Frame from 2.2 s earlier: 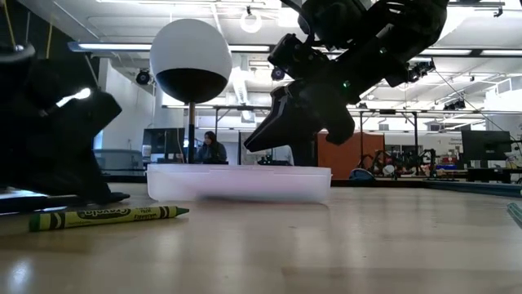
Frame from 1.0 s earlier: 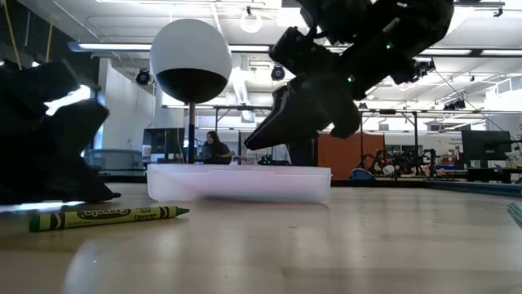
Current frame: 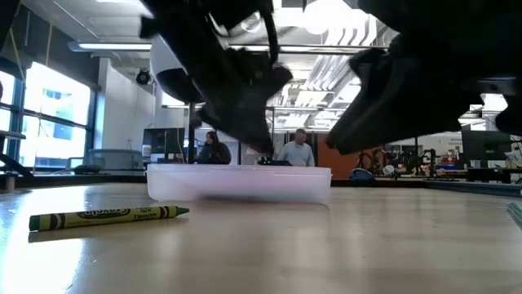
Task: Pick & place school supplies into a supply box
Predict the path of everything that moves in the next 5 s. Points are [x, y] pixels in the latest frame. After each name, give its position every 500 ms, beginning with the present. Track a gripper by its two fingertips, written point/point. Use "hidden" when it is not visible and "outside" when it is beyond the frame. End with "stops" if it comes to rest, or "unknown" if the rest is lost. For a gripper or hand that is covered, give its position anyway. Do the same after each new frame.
teal pencil: [517, 216] [517, 216] [517, 216] [517, 216] [517, 216] [517, 216] [510, 220] [453, 180] [383, 153] [323, 153] [264, 153]
robot's left gripper: [264, 152]/[271, 152] [266, 164]/[280, 163] [285, 149]/[297, 148] [292, 145]/[303, 144] [298, 138]/[310, 136] [299, 139]/[310, 136] [299, 139]/[311, 137] [299, 140]/[310, 137] [269, 95]/[280, 89] [252, 65]/[264, 60] [254, 63]/[266, 58]
robot's right gripper: [336, 150]/[330, 145] [356, 132]/[359, 129] [474, 208]/[450, 194] outside/[499, 123] outside/[501, 147] outside/[511, 202] outside/[499, 255] [466, 211]/[463, 211] [297, 138]/[297, 138] [233, 125]/[233, 125] [209, 141]/[209, 141]

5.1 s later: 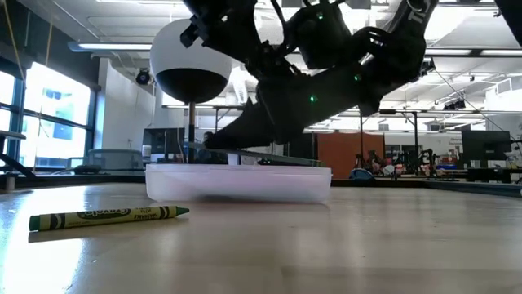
yellow pencil with eraser cap: hidden hidden hidden hidden hidden hidden hidden hidden hidden [384, 143] [273, 109]
robot's left gripper: [254, 63]/[266, 58] [254, 63]/[266, 59] [254, 63]/[266, 59] [253, 64]/[265, 59] [254, 63]/[266, 59] [257, 61]/[268, 56] [257, 61]/[269, 56] [257, 61]/[269, 56] [257, 61]/[268, 56] [254, 49]/[265, 42] outside
robot's right gripper: [207, 144]/[207, 144] [203, 135]/[204, 135] [212, 152]/[214, 149] [294, 104]/[289, 102] [495, 99]/[474, 98] outside outside outside outside [391, 144]/[388, 143] [239, 124]/[238, 123]

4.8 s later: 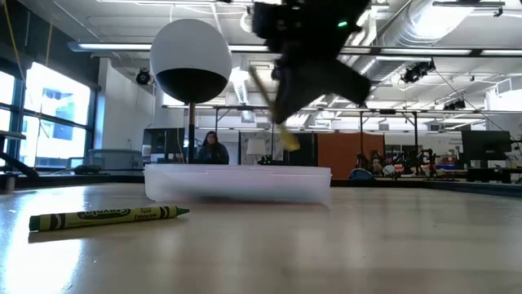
robot's left gripper: [235, 1]/outside outside outside outside outside stops
robot's right gripper: [281, 123]/[280, 122] [247, 159]/[246, 158] [251, 144]/[249, 140] [418, 52]/[399, 58] outside outside outside outside outside outside [312, 52]/[312, 52]

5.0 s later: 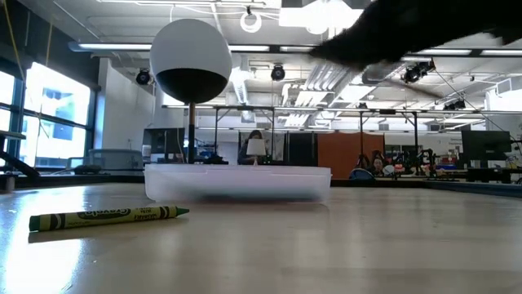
green Crayola crayon: [108, 217] [108, 217] [108, 217] [108, 217] [108, 217] [108, 217] [108, 217] [108, 217] [105, 217] [99, 217] [102, 207]
brown pencil: [375, 75] [300, 129] hidden hidden hidden hidden hidden hidden hidden hidden hidden
robot's left gripper: outside outside outside outside outside outside [149, 111]/[153, 93] [148, 185]/[157, 187] [152, 202]/[162, 207] [135, 240]/[151, 249] [125, 248]/[133, 252]
robot's right gripper: [312, 52]/[312, 52] [223, 142]/[223, 142] [190, 153]/[191, 152] [229, 113]/[229, 112] [428, 110]/[412, 111] outside outside outside outside outside/[514, 71] outside/[514, 71]

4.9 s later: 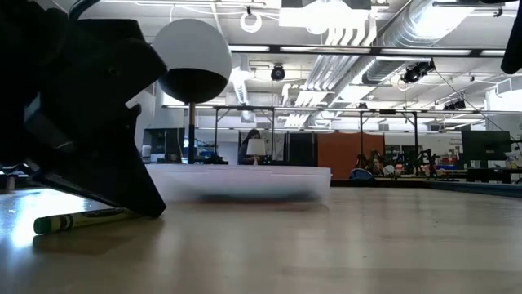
green Crayola crayon: [99, 217] [114, 164] [222, 156] hidden hidden hidden hidden hidden hidden hidden hidden
green scissors: hidden hidden hidden hidden hidden hidden hidden hidden [459, 85] [360, 114] [237, 151]
robot's left gripper: [124, 247]/[138, 253] [163, 175]/[167, 175] [264, 146]/[267, 146] [266, 170]/[274, 172] [278, 135]/[288, 135] [264, 57]/[271, 55] outside outside outside outside outside
robot's right gripper: outside/[514, 71] [520, 70]/[503, 68] outside/[515, 68] outside outside outside outside outside [454, 120]/[449, 120] [254, 61]/[254, 61] [189, 122]/[189, 122]

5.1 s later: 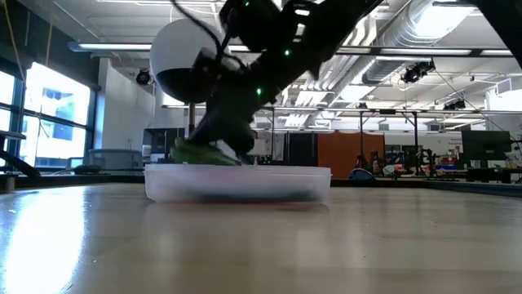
translucent plastic supply box: [237, 184] [257, 184] [257, 184] [257, 184] [262, 185] stops
green scissors: [212, 158] [227, 171] [227, 171] [227, 171] hidden hidden hidden hidden hidden hidden hidden
robot's left gripper: outside outside outside outside outside outside outside [161, 118]/[161, 118] [174, 147]/[180, 146] [178, 164]/[181, 163] [176, 172]/[178, 172]
robot's right gripper: [189, 139]/[189, 138] [207, 162]/[207, 156] [205, 136]/[204, 131] [227, 162]/[227, 159] [227, 157]/[227, 155] [265, 60]/[265, 60] [349, 55]/[348, 56] [350, 97]/[350, 97] [342, 99]/[342, 99] [344, 125]/[344, 125] [331, 160]/[331, 160]

